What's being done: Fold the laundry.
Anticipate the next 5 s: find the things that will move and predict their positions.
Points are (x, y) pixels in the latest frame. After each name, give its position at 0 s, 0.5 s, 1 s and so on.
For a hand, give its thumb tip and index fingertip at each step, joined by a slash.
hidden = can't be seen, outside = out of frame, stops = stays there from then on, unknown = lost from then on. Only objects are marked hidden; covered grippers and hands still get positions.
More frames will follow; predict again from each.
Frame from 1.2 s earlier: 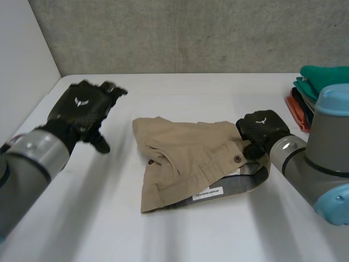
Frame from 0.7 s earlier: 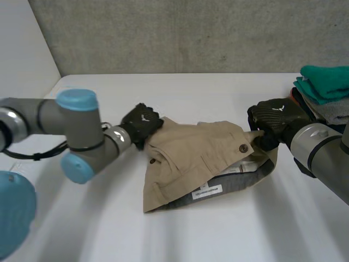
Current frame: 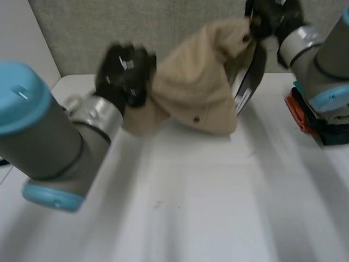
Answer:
khaki shorts: (200, 82) (194, 131) (193, 133) (187, 127) (183, 89) (181, 61) (176, 126) (180, 129) (189, 150) (198, 172) (197, 160)
left black-gloved robot hand: (139, 103)/(152, 74) (143, 179)/(163, 129) (130, 173)/(143, 136) (120, 150)/(129, 126) outside outside (111, 149)/(124, 118) (109, 147)/(123, 116) (105, 178)/(125, 149) (101, 209)/(127, 182) (103, 193)/(127, 169)
right black-gloved robot hand: (254, 33)/(249, 17) (244, 116)/(232, 75) (234, 151)/(219, 111) (228, 141)/(219, 118) outside outside (243, 151)/(229, 130) (241, 162)/(224, 128) (259, 191)/(237, 164) (277, 221)/(251, 200) (274, 202)/(250, 184)

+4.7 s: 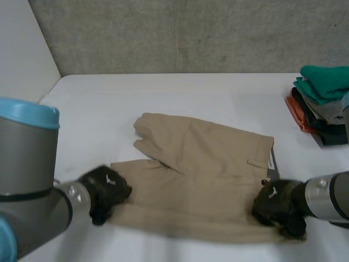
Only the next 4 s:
khaki shorts: (202, 180) (194, 147) (186, 115) (186, 129) (188, 156) (190, 183) (190, 177) (190, 171) (190, 166)
left black-gloved robot hand: (99, 222)/(128, 195) (106, 175)/(125, 151) (112, 128)/(123, 107) (122, 127)/(133, 106) (132, 138)/(147, 115) (142, 148)/(160, 124) (133, 189)/(156, 156) (124, 229)/(152, 188) (116, 261)/(148, 213)
right black-gloved robot hand: (285, 233)/(256, 215) (267, 181)/(246, 163) (250, 130)/(236, 112) (257, 148)/(240, 129) (270, 183)/(247, 163) (284, 217)/(254, 196) (279, 202)/(256, 185) (273, 188)/(258, 173) (269, 176)/(260, 164)

